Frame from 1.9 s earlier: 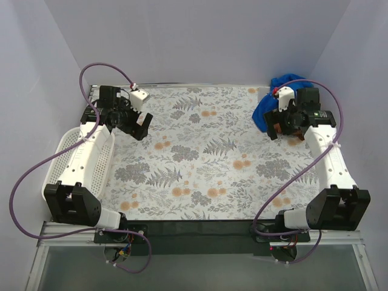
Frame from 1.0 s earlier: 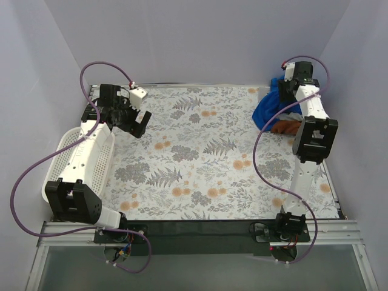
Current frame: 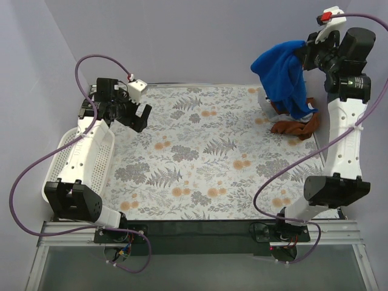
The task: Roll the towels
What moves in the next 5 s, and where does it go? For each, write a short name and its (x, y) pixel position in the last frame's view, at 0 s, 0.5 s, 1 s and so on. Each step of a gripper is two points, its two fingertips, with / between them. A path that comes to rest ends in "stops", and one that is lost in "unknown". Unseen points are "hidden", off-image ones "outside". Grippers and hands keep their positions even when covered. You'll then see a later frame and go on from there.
blue towel: (281, 75) (246, 111) (211, 147) (211, 147) (211, 147) (201, 135) (177, 118) (166, 139) (161, 123) (162, 123) (164, 124)
blue towel: (289, 84) (263, 113) (236, 142) (236, 141) (236, 141) (238, 123) (241, 112) (259, 149) (267, 151) (279, 140) (292, 130)
brown towel: (295, 116) (295, 112) (295, 108) stops
robot's left gripper: (128, 113)/(148, 125) (138, 108)/(155, 119) (166, 130)/(175, 145) (188, 136)/(195, 151) (208, 126)/(214, 142) (194, 120)/(195, 122) (175, 102)/(176, 104) (163, 127)/(164, 129) (156, 96)/(158, 97) (157, 103)/(159, 104) (159, 106)/(160, 107)
robot's right gripper: (295, 50)/(297, 49) (233, 101)/(234, 100) (215, 137)/(225, 130) (252, 128)/(261, 126) (261, 135)/(262, 134) (288, 112)/(289, 112) (300, 92)/(302, 92) (309, 105)/(310, 105) (300, 106)/(301, 106) (341, 32)/(342, 32) (357, 15)/(359, 15)

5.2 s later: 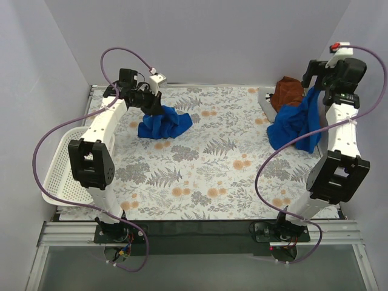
blue towel: (164, 124) (177, 152) (190, 179) (190, 179) (191, 179) (205, 175) (208, 175) (208, 175) (208, 175) (213, 171) (221, 164)
robot's left gripper: (164, 112)/(165, 113) (184, 164)/(184, 167) (160, 156)/(161, 168) (167, 150)/(172, 159) (177, 160)/(177, 161) (155, 147)/(156, 149) (151, 146)/(156, 152) (152, 140)/(158, 147) (147, 139)/(155, 146) (145, 135)/(151, 141) (147, 146)/(151, 151)
robot's right gripper: (307, 75)/(329, 75) (282, 108)/(302, 101) (234, 127)/(244, 121) (218, 146)/(227, 140) (227, 156)/(228, 155) (261, 178)/(262, 177) (259, 158)/(267, 151) (245, 138)/(251, 135) (241, 142)/(242, 141) (264, 124)/(265, 123) (268, 134)/(269, 134)

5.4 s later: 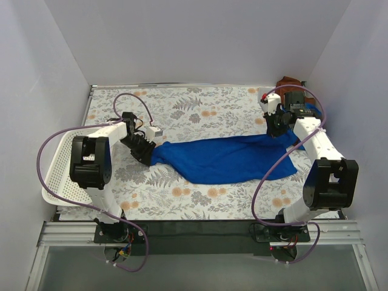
blue towel: (227, 159) (227, 159) (227, 159) (224, 141) (214, 124) (209, 149) (207, 154) (207, 149) stops
blue towel: (296, 126) (296, 126) (296, 126) (296, 128) (296, 128) (296, 128) (296, 128) (296, 128) (296, 128) (298, 121) (301, 112)
brown towel: (295, 108) (295, 108) (295, 108) (295, 108) (295, 108) (295, 108) (295, 108) (295, 108) (295, 108) (296, 101) (298, 90)
grey towel: (281, 109) (281, 109) (281, 109) (281, 109) (281, 109) (281, 109) (281, 109) (281, 109) (281, 109) (280, 102) (278, 92)
robot's left gripper: (148, 162)/(151, 165) (147, 161)/(152, 164) (146, 159)/(147, 160) (134, 116)/(136, 117) (118, 101)/(120, 102) (109, 105)/(111, 106) (132, 118)/(134, 119) (133, 114)/(142, 119) (145, 130)/(152, 135) (147, 146)/(154, 150) (146, 149)/(152, 153)
robot's right gripper: (268, 134)/(269, 133) (268, 132)/(269, 132) (269, 132)/(270, 132) (287, 111)/(288, 111) (297, 105)/(298, 104) (299, 115)/(301, 115) (273, 122)/(274, 122) (283, 109)/(295, 107) (286, 131)/(287, 130) (289, 122)/(291, 121) (282, 110)/(293, 107)

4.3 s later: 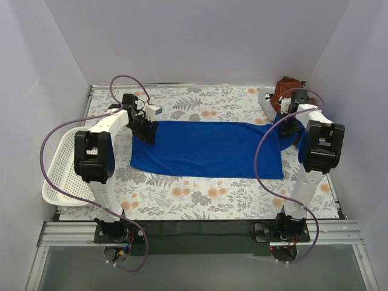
blue towel: (207, 149) (207, 149) (207, 149) (206, 152) (202, 156) (202, 156) (203, 153) (204, 151) stops
blue towel: (296, 128) (301, 111) (301, 112) stops
brown towel: (295, 108) (298, 90) stops
grey towel: (281, 109) (278, 93) stops
robot's left gripper: (148, 140)/(155, 144) (146, 149)/(152, 152) (146, 151)/(152, 154) (143, 159)/(149, 163) (139, 160)/(146, 166) (136, 131)/(142, 133) (133, 138)/(138, 140) (131, 141)/(135, 143) (135, 131)/(139, 133) (140, 127)/(146, 131) (131, 161)/(136, 168)
robot's right gripper: (283, 137)/(285, 136) (288, 109)/(296, 107) (282, 96)/(287, 95) (265, 140)/(268, 140) (268, 150)/(271, 150) (264, 119)/(265, 119) (253, 123)/(254, 123) (260, 121)/(261, 121) (262, 118)/(264, 118) (260, 110)/(268, 107) (267, 160)/(272, 157)

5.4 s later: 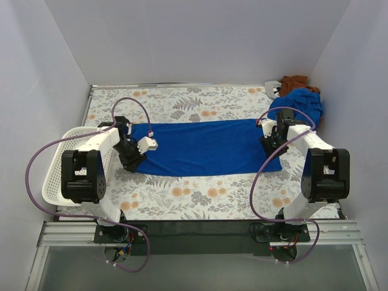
robot's left gripper: (133, 165)/(135, 172) (136, 164)/(137, 165) (137, 171)/(137, 172) (132, 177)/(133, 178) (130, 179)/(130, 181) (137, 154)/(139, 161) (140, 137)/(144, 143) (138, 129)/(145, 135) (134, 129)/(142, 134) (134, 127)/(139, 130) (135, 128)/(138, 130)
robot's right gripper: (268, 160)/(273, 158) (272, 162)/(277, 159) (272, 164)/(276, 162) (273, 167)/(277, 165) (280, 174)/(283, 172) (271, 164)/(280, 158) (274, 126)/(280, 124) (270, 127)/(276, 125) (270, 129)/(271, 129) stops

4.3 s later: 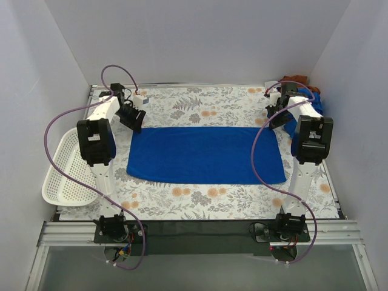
blue towel: (206, 155) (207, 152) (208, 149) (209, 146) (209, 141) (209, 136) (209, 133) (210, 141) (209, 144) stops
robot's left gripper: (134, 128)/(141, 132) (134, 128)/(139, 131) (136, 127)/(137, 128) (137, 118)/(139, 119) (130, 115)/(131, 116) (130, 107)/(131, 108) (131, 107)/(132, 108) (132, 124)/(133, 125) (129, 138)/(130, 139) (131, 146)/(131, 147) (129, 142)/(130, 143)
robot's right gripper: (270, 129)/(271, 129) (270, 129)/(271, 129) (271, 127)/(272, 126) (275, 117)/(275, 117) (284, 113)/(285, 113) (285, 109)/(286, 109) (284, 107)/(285, 107) (284, 122)/(285, 121) (284, 140)/(285, 139) (283, 146)/(284, 146) (285, 145)/(286, 144)

